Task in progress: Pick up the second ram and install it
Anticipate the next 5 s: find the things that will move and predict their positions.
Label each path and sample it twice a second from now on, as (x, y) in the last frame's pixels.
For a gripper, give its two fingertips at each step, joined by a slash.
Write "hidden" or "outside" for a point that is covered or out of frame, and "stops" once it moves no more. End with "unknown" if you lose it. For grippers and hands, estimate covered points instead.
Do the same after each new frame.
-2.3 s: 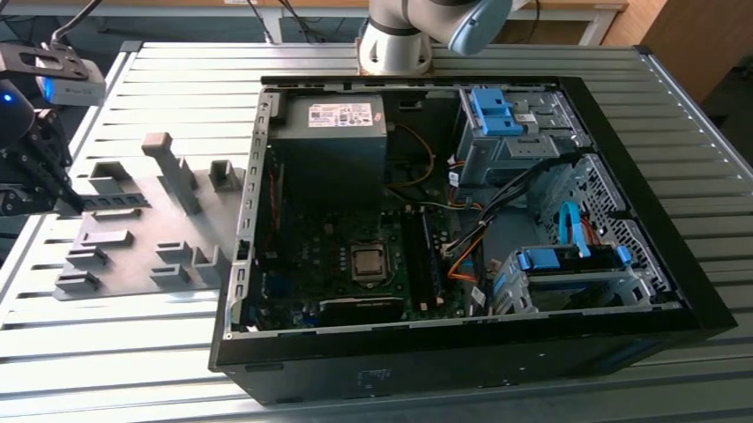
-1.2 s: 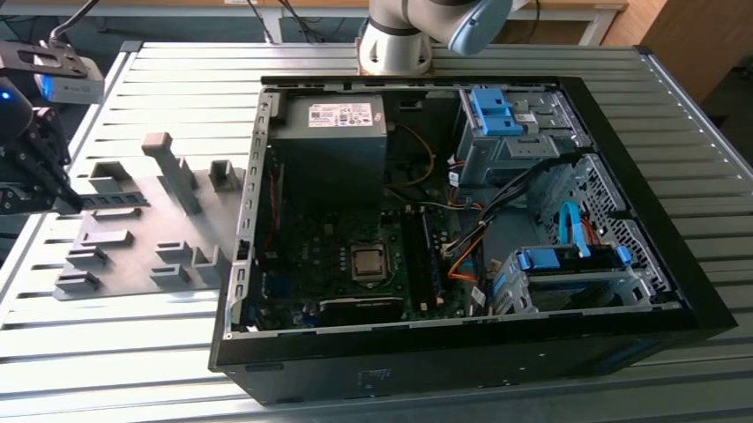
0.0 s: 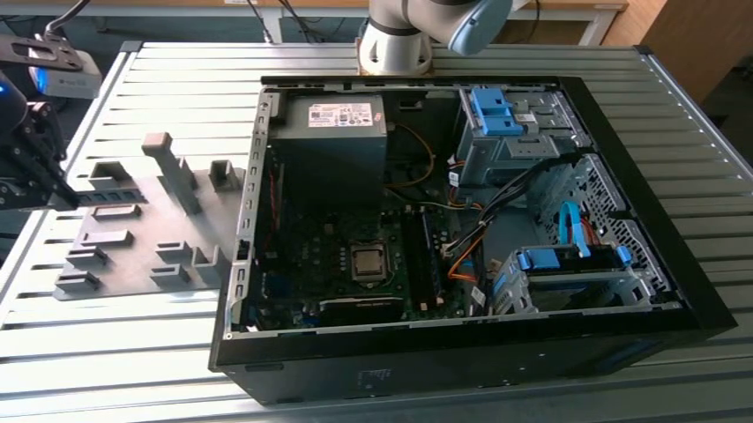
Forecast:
RAM stick: (79, 199) (78, 197) (77, 196) (75, 194) (74, 193) (73, 191) (71, 190) (69, 187) (66, 184) (63, 181) (60, 177)
gripper: (73, 204)/(71, 208) (71, 203)/(70, 206) (70, 201)/(69, 205) (69, 200)/(67, 204) (68, 199)/(66, 202) (66, 198)/(65, 201) (64, 196)/(63, 199) (63, 194)/(61, 197) (61, 192)/(59, 195) (58, 190)/(57, 193) (54, 185)/(53, 189)

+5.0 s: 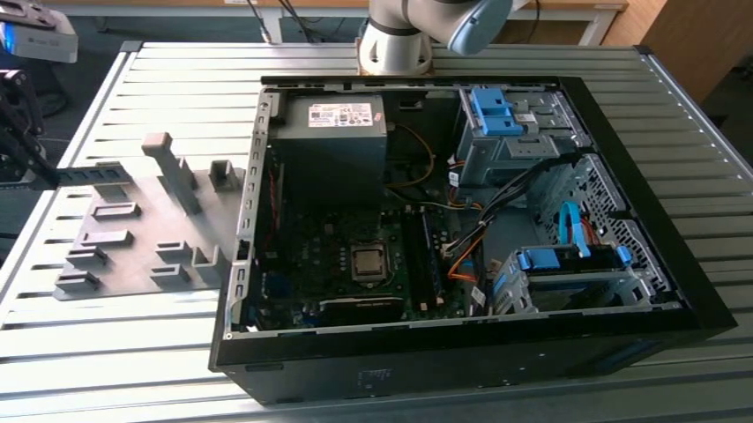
RAM stick: (60, 177) (54, 170) (48, 165) (41, 156) (35, 149) (38, 149) (42, 148) (51, 148) (69, 148) (87, 147) (105, 147)
gripper: (54, 185)/(53, 189) (48, 179)/(46, 183) (40, 173)/(39, 176) (31, 164)/(30, 167) (24, 158)/(22, 161) (24, 158)/(22, 161) (30, 158)/(28, 161) (42, 158)/(41, 161) (56, 157)/(55, 161) (74, 157)/(73, 160) (97, 157)/(96, 160)

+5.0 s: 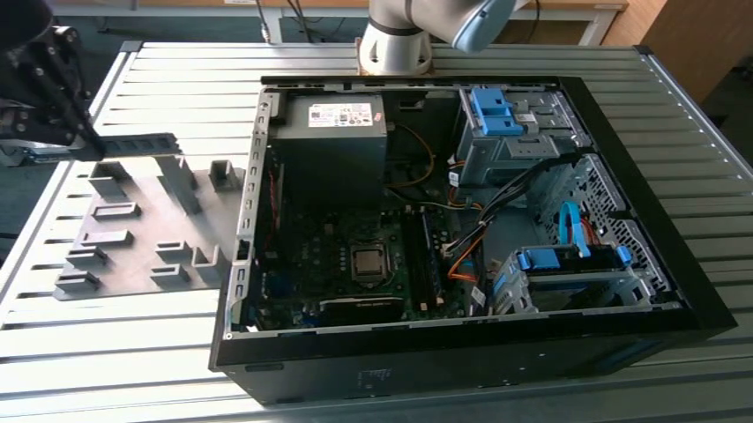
RAM stick: (105, 147) (127, 146) (150, 146) (175, 147) (203, 147) (235, 146) (261, 146) (284, 146) (307, 146) (331, 146) (354, 146)
gripper: (97, 157)/(96, 160) (120, 157)/(119, 160) (145, 156)/(144, 160) (170, 157)/(169, 160) (195, 157)/(194, 160) (228, 157)/(228, 160) (252, 157)/(252, 160) (275, 157)/(275, 161) (298, 157)/(298, 161) (320, 157)/(320, 161) (343, 157)/(343, 161)

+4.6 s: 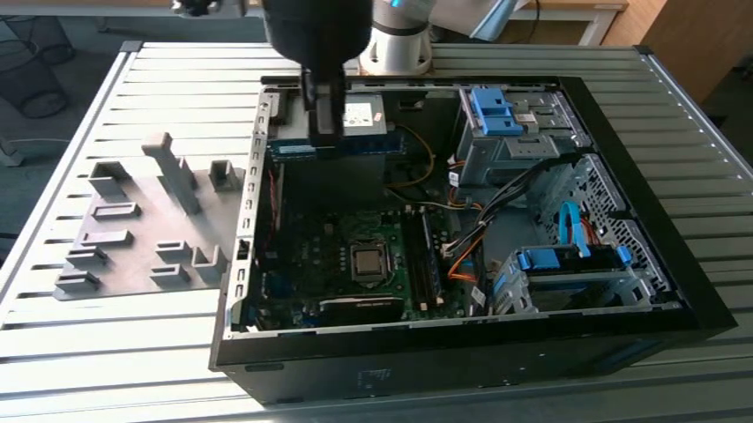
RAM stick: (335, 146) (359, 147) (376, 147) (391, 147) (411, 146) (430, 146) (439, 146) stops
gripper: (325, 157)/(325, 161) (347, 157)/(347, 161) (366, 157)/(366, 160) (376, 157)/(377, 160) (389, 156)/(390, 159) (419, 156)/(420, 159) (424, 156)/(425, 159) stops

